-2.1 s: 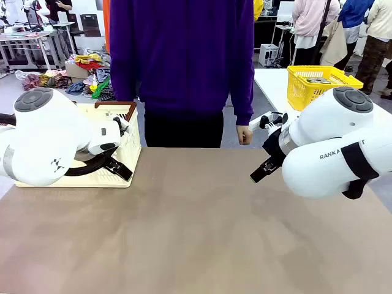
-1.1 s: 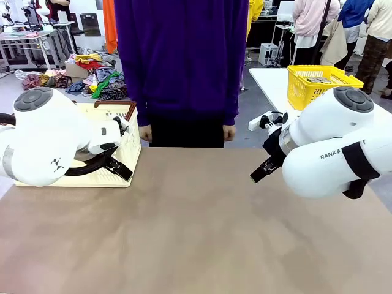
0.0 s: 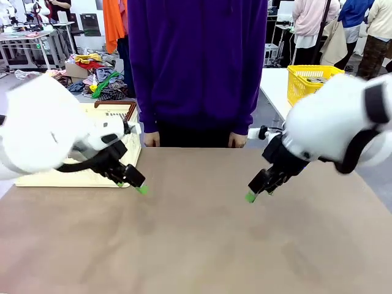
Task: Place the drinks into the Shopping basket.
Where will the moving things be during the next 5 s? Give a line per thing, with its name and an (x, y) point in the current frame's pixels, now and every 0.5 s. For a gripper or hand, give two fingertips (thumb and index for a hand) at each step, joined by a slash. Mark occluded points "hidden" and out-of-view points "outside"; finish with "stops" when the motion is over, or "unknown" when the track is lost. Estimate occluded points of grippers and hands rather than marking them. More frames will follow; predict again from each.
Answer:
green soda can: (309, 91) (309, 91) (309, 91) (309, 91) (309, 88) (303, 90) (295, 95) (238, 175) (211, 220) (208, 222) (207, 222)
hand on the left: (158, 146)/(153, 147) (164, 147)/(159, 149) (182, 146)/(177, 149) (202, 146)/(198, 149) (209, 146)/(205, 149) (198, 146)/(194, 149) (175, 146)/(171, 148) (153, 131)/(150, 133) (149, 124)/(146, 125) (149, 126)/(146, 127) (158, 137)/(154, 139)
hand on the right: (230, 147)/(236, 148) (235, 145)/(240, 145) (257, 114)/(263, 113) (286, 75)/(295, 74) (301, 78)/(311, 76) (301, 81)/(314, 81) (292, 84)/(310, 88) (222, 167)/(233, 176) (198, 214)/(204, 225) (196, 204)/(201, 222) (228, 156)/(233, 160)
robot's left gripper: (140, 191)/(121, 182) (79, 121)/(72, 137) outside outside outside stops
robot's right gripper: (268, 193)/(248, 201) (329, 146)/(334, 122) outside outside outside stops

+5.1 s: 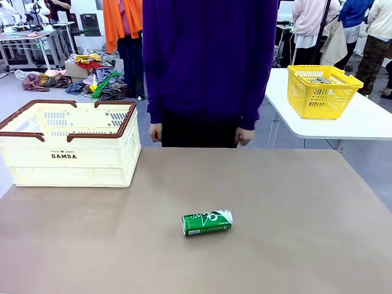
hand on the left: (160, 140)/(156, 142) (166, 143)/(163, 144) (171, 145)/(168, 147) (168, 143)/(165, 145) (162, 141)/(157, 143) (158, 140)/(154, 143) outside outside outside outside outside
hand on the right: (236, 144)/(241, 145) (243, 146)/(249, 147) (249, 147)/(255, 149) (246, 145)/(252, 146) (238, 141)/(243, 142) (230, 140)/(236, 141) (230, 141)/(235, 143) (230, 143)/(235, 144) (230, 144)/(235, 146) stops
robot's left gripper: outside outside (102, 133)/(92, 141) (134, 197)/(126, 186) (138, 194)/(130, 184) (204, 203)/(180, 198) (218, 205)/(197, 194) (208, 211)/(206, 190) (211, 209)/(208, 188) (211, 223)/(206, 200) (211, 238)/(206, 216)

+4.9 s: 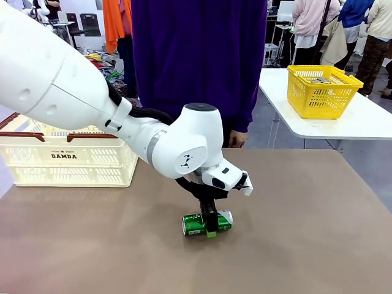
green soda can: (207, 222) (207, 222) (206, 220) (198, 200) (161, 125) (126, 95) (114, 87) (92, 96) (81, 127) (84, 144) (83, 146)
hand on the left: outside outside outside outside outside (158, 144)/(153, 146) (159, 144)/(154, 145) (159, 144)/(154, 146) (160, 145)/(156, 146) (168, 146)/(163, 148) (188, 146)/(184, 151)
hand on the right: (230, 146)/(236, 147) (230, 146)/(236, 147) (230, 146)/(236, 147) (230, 146)/(236, 147) (230, 146)/(236, 147) (229, 146)/(235, 147) (229, 146)/(235, 147) (230, 146)/(236, 147) (231, 146)/(236, 147) (238, 142)/(243, 142) (240, 133)/(244, 133)
robot's left gripper: (211, 236)/(206, 213) (211, 237)/(206, 216) (208, 235)/(205, 222) (205, 230)/(203, 223) (165, 137)/(161, 132) (137, 114)/(130, 110) (140, 103)/(133, 101) (93, 89)/(85, 90) (96, 133)/(89, 135) (97, 145)/(89, 146) (95, 150)/(87, 150)

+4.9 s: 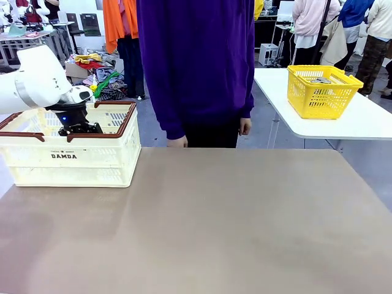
green soda can: (83, 146) (84, 146) (95, 158) (102, 160) (111, 162) (116, 163) stops
blue Pocari Sweat can: (318, 91) (318, 91) (318, 91) (318, 91) (318, 91) (318, 91) (317, 85) (313, 64) (301, 63) (284, 115) (275, 185)
hand on the left: (186, 146)/(182, 151) (196, 146)/(192, 151) (196, 146)/(192, 151) (197, 145)/(194, 149) (201, 145)/(196, 148) (200, 145)/(194, 147) (197, 145)/(192, 147) (199, 144)/(195, 148) (187, 145)/(182, 147) (166, 142)/(161, 143) (158, 134)/(154, 136)
hand on the right: (241, 134)/(244, 134) (239, 129)/(243, 129) (237, 127)/(241, 127) (252, 100)/(258, 102) (303, 64)/(310, 61) (315, 79)/(324, 78) (314, 78)/(324, 76) (310, 63)/(320, 56) (297, 61)/(309, 57) (276, 109)/(295, 113) (266, 176)/(286, 187)
robot's left gripper: (94, 149)/(87, 150) (99, 147)/(86, 148) (102, 137)/(80, 139) (96, 93)/(73, 101) (37, 63)/(29, 83) outside/(19, 122) stops

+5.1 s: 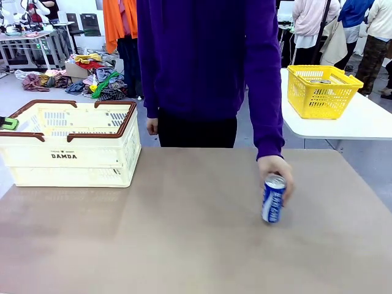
blue Pocari Sweat can: (273, 198) (289, 204) (292, 205) stops
blue Pocari Sweat can: (314, 95) (314, 95) (314, 95) (314, 95) hidden hidden hidden (318, 70) (296, 88) (245, 162) (231, 195)
hand on the left: (157, 133)/(153, 135) (159, 132)/(155, 134) (166, 138)/(162, 140) (173, 145)/(169, 147) (176, 147)/(172, 150) (185, 147)/(180, 151) (195, 147)/(191, 152) (199, 146)/(195, 150) (184, 146)/(179, 149) (167, 140)/(163, 142) (165, 138)/(160, 140)
hand on the right: (263, 189)/(284, 202) (277, 194)/(302, 202) (266, 174)/(283, 178) (249, 146)/(255, 148) (257, 147)/(263, 149) (281, 121)/(288, 122) (308, 89)/(318, 89) (316, 71)/(324, 66) (290, 82)/(305, 83) (238, 144)/(249, 153) (230, 154)/(238, 161)
robot's right gripper: outside outside outside outside (321, 150)/(297, 131) (320, 158)/(291, 155) (323, 181)/(291, 183) (316, 204)/(284, 204) (304, 202)/(274, 202) (327, 188)/(297, 180) outside

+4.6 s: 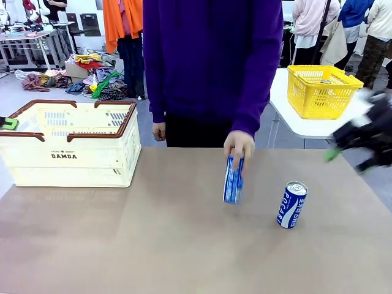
blue Pocari Sweat can: (292, 205) (292, 205) (292, 205) (292, 205) (292, 205) (292, 205) (292, 205) (292, 205) (281, 193) (263, 173) (230, 159)
blue Pocari Sweat can: (234, 179) (230, 199) (227, 218) (224, 233) stops
hand on the left: (164, 138)/(160, 140) (165, 138)/(161, 140) (165, 138)/(161, 140) (167, 139)/(163, 141) (171, 141)/(167, 143) (167, 146)/(164, 148) (167, 145)/(164, 147) (164, 142)/(160, 143) (160, 141)/(156, 143) (160, 143)/(156, 144) (161, 144)/(156, 146)
hand on the right: (227, 159)/(236, 168) (231, 153)/(239, 160) (236, 148)/(242, 151) (241, 144)/(247, 145) (248, 146)/(254, 148) (251, 148)/(256, 150) (246, 147)/(251, 149) (240, 143)/(245, 144) (237, 141)/(242, 143) stops
robot's right gripper: (349, 177)/(319, 165) outside outside (352, 170)/(326, 154) (311, 178)/(281, 179) (315, 185)/(283, 187) (308, 197)/(277, 198) (301, 202)/(278, 203) (301, 204)/(282, 204) (300, 192)/(281, 191) (238, 153)/(220, 154)

